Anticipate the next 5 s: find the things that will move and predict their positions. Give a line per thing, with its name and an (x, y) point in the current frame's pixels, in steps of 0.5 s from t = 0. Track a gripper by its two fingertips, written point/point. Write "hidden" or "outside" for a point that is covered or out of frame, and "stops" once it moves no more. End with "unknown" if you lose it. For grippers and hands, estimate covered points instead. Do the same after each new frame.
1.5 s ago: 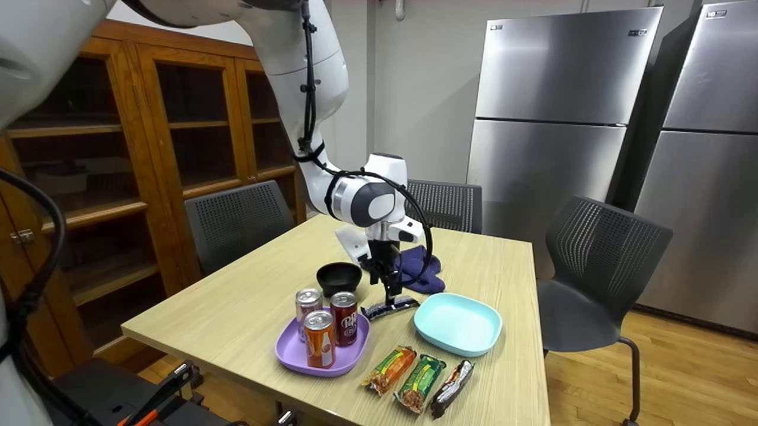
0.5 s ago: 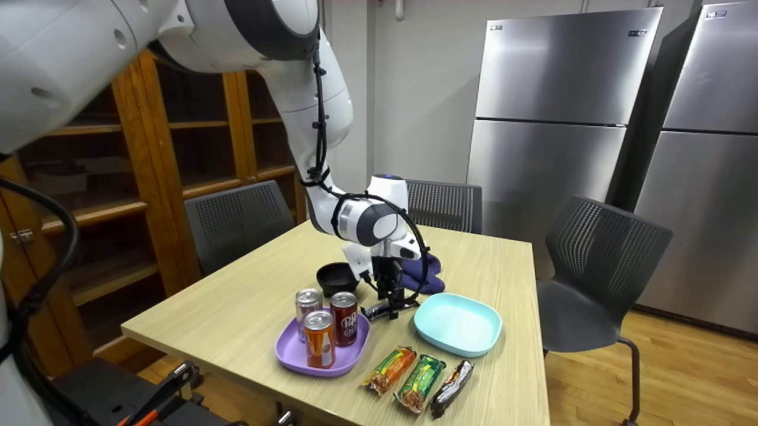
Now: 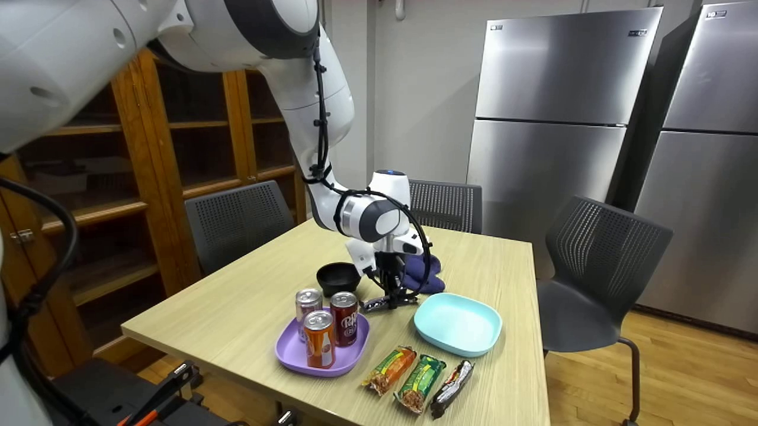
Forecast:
dark Snickers candy bar: (388, 303) (401, 294) (413, 285) (433, 288) (447, 296) (452, 306) (454, 316) (456, 322) stops
gripper: (394, 310)/(389, 303) (400, 298)/(397, 292) (415, 287)/(411, 282) (439, 296)/(435, 290) (454, 306)/(450, 300) (459, 311)/(456, 304) (459, 317)/(455, 310) (460, 321)/(449, 301) (454, 313)/(438, 289) (427, 323)/(411, 299) (414, 339)/(395, 315)

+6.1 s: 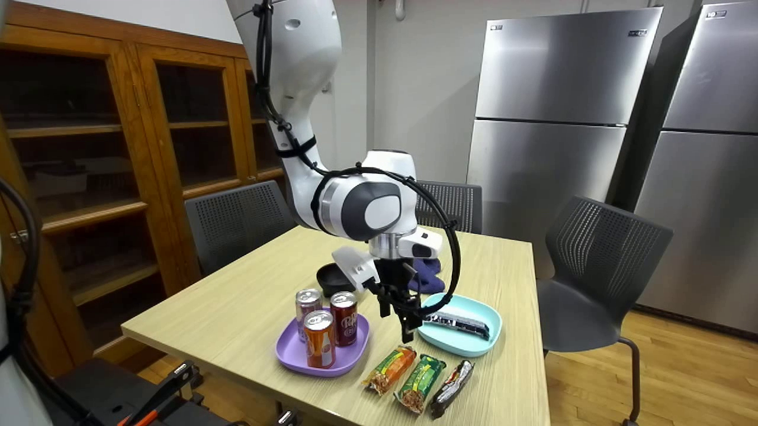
orange granola bar: (390, 369) (390, 369) (390, 369) (390, 369) (390, 369) (389, 368) (388, 367) (390, 361) (403, 337) (420, 312) (435, 305)
gripper: (408, 340)/(385, 318) (406, 355)/(381, 332) (408, 371)/(381, 347) (410, 375)/(383, 352) (411, 371)/(384, 349) (409, 370)/(383, 347) (408, 371)/(389, 354) (407, 365)/(396, 355) (420, 340)/(408, 329) (437, 315)/(427, 304) (454, 308)/(446, 296)

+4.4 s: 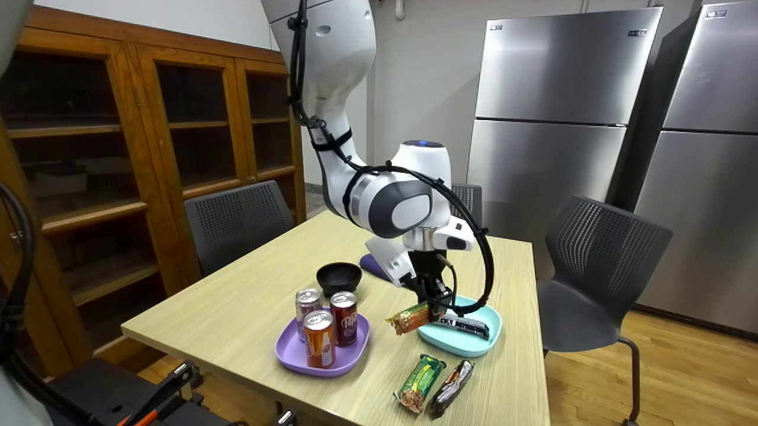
orange granola bar: (417, 316) (432, 304) (446, 313) (453, 324) (453, 328) stops
gripper: (434, 320)/(424, 309) (450, 306)/(442, 295) (463, 320)/(458, 307) (468, 335)/(465, 322) (466, 342)/(463, 325) (470, 331)/(464, 303) (468, 329)/(452, 302) (462, 346)/(433, 322) (460, 364)/(420, 344) (455, 372)/(411, 355) (444, 374)/(401, 358)

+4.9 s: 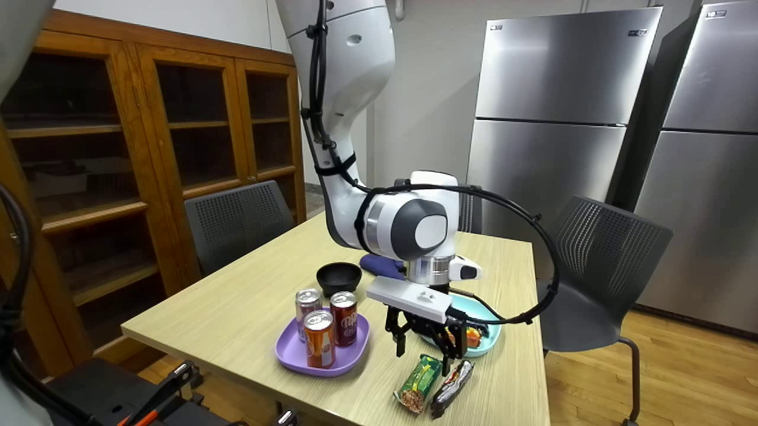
green granola bar: (419, 383) (419, 383) (419, 383) (419, 383) (419, 383) (414, 378) (417, 363) (420, 337) (423, 314) (431, 303) (443, 301)
gripper: (445, 374)/(402, 357) (438, 376)/(396, 360) (432, 383)/(391, 364) (432, 386)/(392, 365) (435, 389)/(396, 367) (426, 388)/(403, 375) (428, 374)/(412, 366) (433, 345)/(418, 337) (431, 323)/(419, 313) (438, 310)/(431, 299) (450, 312)/(447, 300)

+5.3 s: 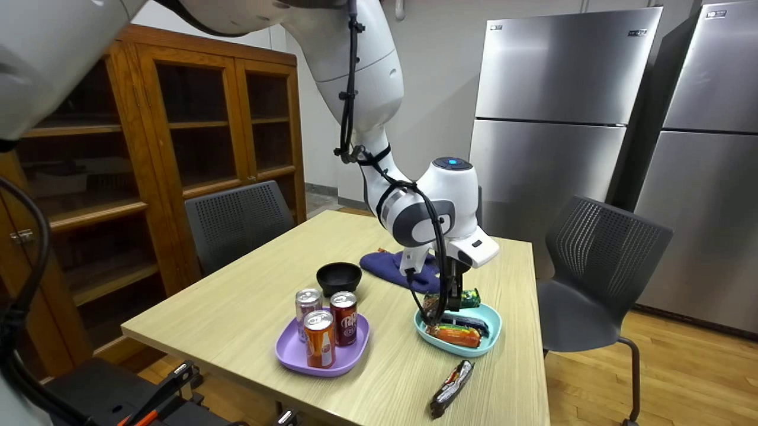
gripper: (455, 311)/(454, 299) (458, 314)/(459, 303) (460, 315)/(461, 301) (463, 314)/(465, 286) (470, 302)/(467, 274) (474, 311)/(459, 283) (477, 335)/(449, 308) (477, 360)/(439, 333) (477, 373)/(437, 347) (472, 381)/(432, 355) (473, 385)/(434, 361)

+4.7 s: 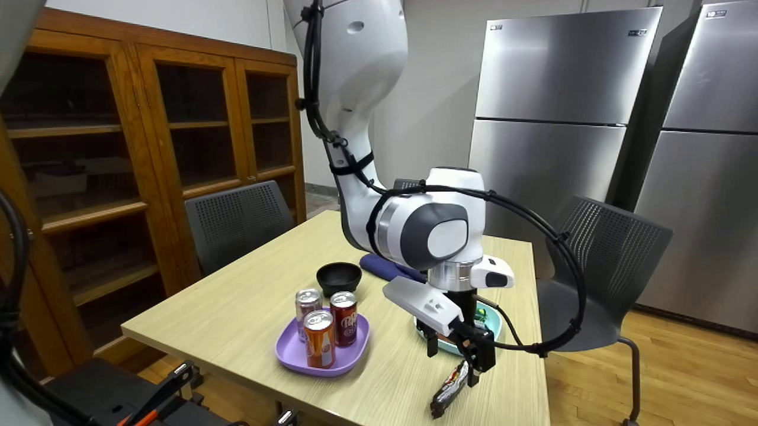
brown chocolate bar: (451, 388) (451, 388) (451, 388) (451, 388) (455, 386) (461, 374) (463, 348) (445, 317) (447, 302) (451, 309) (455, 315)
gripper: (473, 384)/(433, 358) (473, 386)/(435, 362) (473, 392)/(435, 367) (475, 399)/(437, 372) (465, 398)/(447, 384) (464, 388)/(455, 381) (465, 359)/(457, 353) (447, 325)/(442, 320) (452, 308)/(448, 303) (460, 312)/(457, 307) (465, 318)/(462, 310)

